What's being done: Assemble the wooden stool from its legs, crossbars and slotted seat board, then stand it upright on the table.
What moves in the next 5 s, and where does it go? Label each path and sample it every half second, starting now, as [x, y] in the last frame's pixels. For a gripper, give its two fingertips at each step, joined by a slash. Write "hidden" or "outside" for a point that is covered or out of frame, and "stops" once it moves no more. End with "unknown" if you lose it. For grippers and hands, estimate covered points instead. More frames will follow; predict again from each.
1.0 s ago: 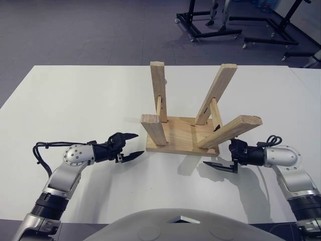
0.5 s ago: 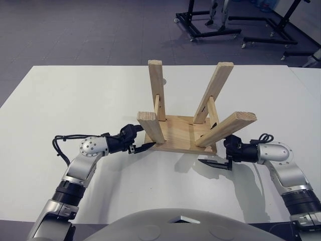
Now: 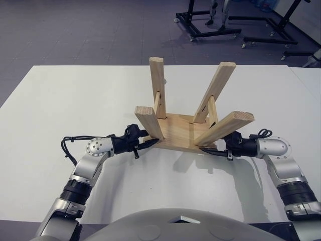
wooden stool: [190, 113] [187, 114] [176, 119] [175, 113] [172, 109] [171, 108] [171, 108] [172, 108] [178, 110] [184, 112] [191, 114]
left gripper: [155, 132]/[160, 140] [153, 129]/[157, 136] [144, 129]/[149, 134] [136, 115]/[143, 117] [120, 120]/[128, 128] [124, 140]/[132, 161] [129, 134]/[137, 157] [139, 129]/[147, 148] [140, 130]/[146, 143] [137, 132]/[142, 138] [134, 133]/[139, 134]
right gripper: [206, 138]/[199, 148] [206, 137]/[202, 145] [201, 137]/[196, 144] [193, 130]/[191, 134] [213, 92]/[211, 95] [216, 114]/[214, 129] [208, 124]/[204, 140] [204, 127]/[201, 137] [219, 129]/[217, 135] [238, 131]/[237, 132] [257, 133]/[258, 130]

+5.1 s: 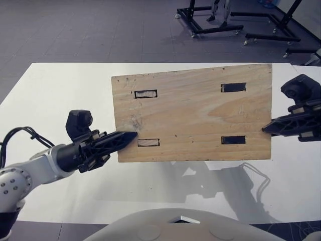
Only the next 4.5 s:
wooden stool: [193, 114] [193, 135] [193, 151] [191, 148] [187, 138] [171, 95] [166, 78] [164, 72] stops
left gripper: [133, 134]/[138, 133] [130, 136]/[127, 138] [123, 135]/[112, 142] [112, 137]/[94, 156] [142, 169]/[128, 188] [137, 117]/[144, 122] [120, 84]/[145, 94] [95, 41]/[135, 50] [87, 28]/[131, 35] [94, 38]/[133, 44]
right gripper: [261, 134]/[262, 130] [249, 136]/[248, 132] [242, 137]/[245, 131] [248, 143]/[276, 138] [226, 184]/[259, 193] [197, 122]/[195, 123] [215, 68]/[231, 69] [214, 29]/[251, 31] [208, 14]/[254, 15] [207, 10]/[254, 7]

